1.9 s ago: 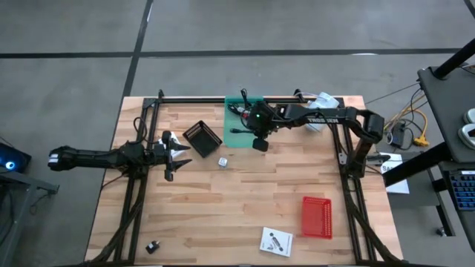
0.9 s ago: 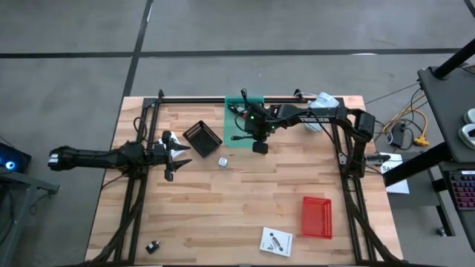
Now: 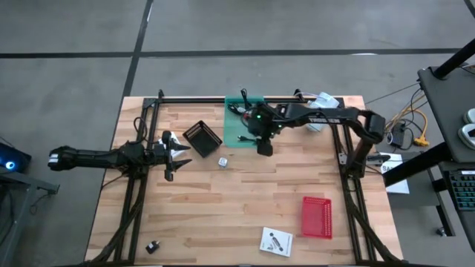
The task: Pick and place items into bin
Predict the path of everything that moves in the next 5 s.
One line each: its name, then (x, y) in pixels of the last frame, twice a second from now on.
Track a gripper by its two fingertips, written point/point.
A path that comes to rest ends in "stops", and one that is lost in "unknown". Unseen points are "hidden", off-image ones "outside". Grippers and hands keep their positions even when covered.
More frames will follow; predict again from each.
robot's left gripper: (192, 150)/(192, 160) (192, 150)/(192, 160) (192, 150)/(192, 160) (192, 150)/(192, 160) (192, 149)/(192, 160) (191, 147)/(192, 157) (193, 148)/(194, 157) (200, 151)/(201, 159) (211, 153)/(215, 159) (216, 155)/(222, 161) (219, 159)/(226, 165)
robot's right gripper: (253, 145)/(253, 138) (260, 150)/(260, 142) (278, 145)/(280, 138) (289, 145)/(290, 138) (288, 145)/(289, 139) (288, 145)/(289, 139) (288, 145)/(289, 139) (288, 145)/(289, 140) (290, 135)/(292, 130) stops

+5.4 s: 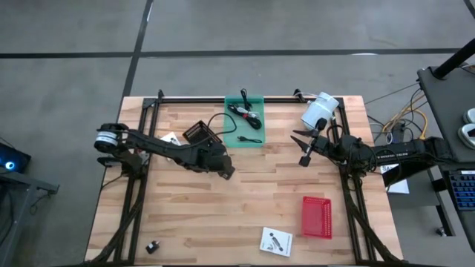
robot's left gripper: (219, 156)/(226, 162) (219, 156)/(227, 162) (219, 159)/(226, 165) (220, 159)/(227, 165) (223, 158)/(229, 165) (229, 159)/(226, 168) (229, 156)/(223, 163) (231, 157)/(224, 163) (232, 158)/(228, 163) (234, 160)/(231, 164) (234, 171)/(232, 177)

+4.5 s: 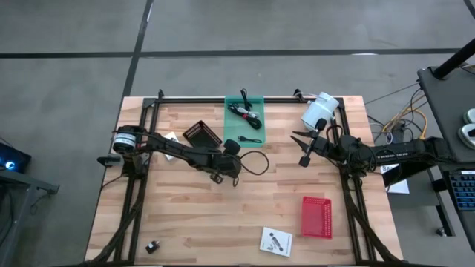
blue and white charger cube: hidden hidden (233, 177) (232, 176) (229, 174) (223, 158) (217, 141) hidden hidden hidden hidden
robot's left gripper: (234, 160)/(231, 164) (234, 171)/(232, 177) (233, 177)/(231, 182) (233, 176)/(231, 181) (232, 171)/(230, 177) (223, 161)/(223, 167) (209, 137)/(211, 143) (204, 134)/(208, 139) (204, 137)/(208, 141) (204, 136)/(209, 142) (209, 144)/(214, 150)

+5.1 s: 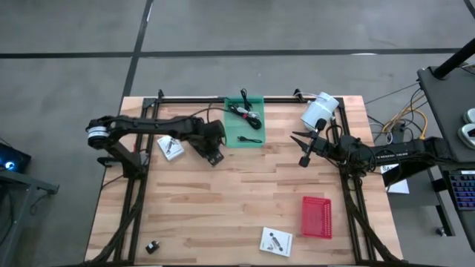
robot's left gripper: (211, 147)/(215, 154) (202, 177)/(207, 184) (186, 210)/(194, 215) (168, 233)/(177, 237) (152, 245)/(160, 251) (157, 256)/(167, 265) (146, 257)/outside (148, 245)/(156, 256) (146, 244)/(155, 255) (148, 247)/(157, 258) (147, 244)/(156, 253)

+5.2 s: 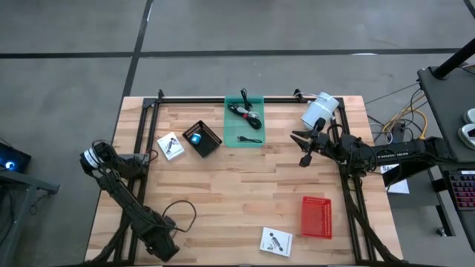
black plug adapter: (152, 247) hidden hidden hidden hidden (200, 201) (206, 186) (215, 167) (223, 148) (212, 143) (208, 144)
robot's left gripper: (148, 246)/(156, 255) (149, 253)/(153, 258) (157, 250)/(161, 256) (169, 244)/(172, 249) (187, 227)/(190, 232) (198, 204)/(200, 210) (211, 189)/(214, 195) (225, 171)/(226, 177) (225, 145)/(227, 151) (213, 135)/(215, 140) (208, 138)/(210, 143)

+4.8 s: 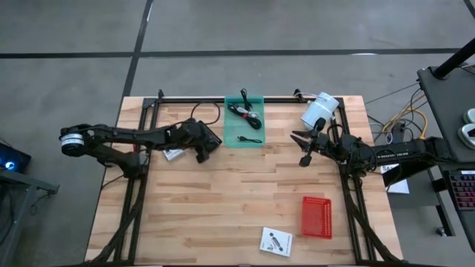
robot's left gripper: (210, 137)/(212, 142) (207, 138)/(209, 144) (206, 136)/(210, 145) (191, 124)/(199, 128) (170, 133)/(180, 132) (171, 139)/(180, 136) (173, 141)/(180, 138) (173, 142)/(180, 139) (175, 141)/(182, 138) (170, 146)/(178, 145) (172, 146)/(179, 145)

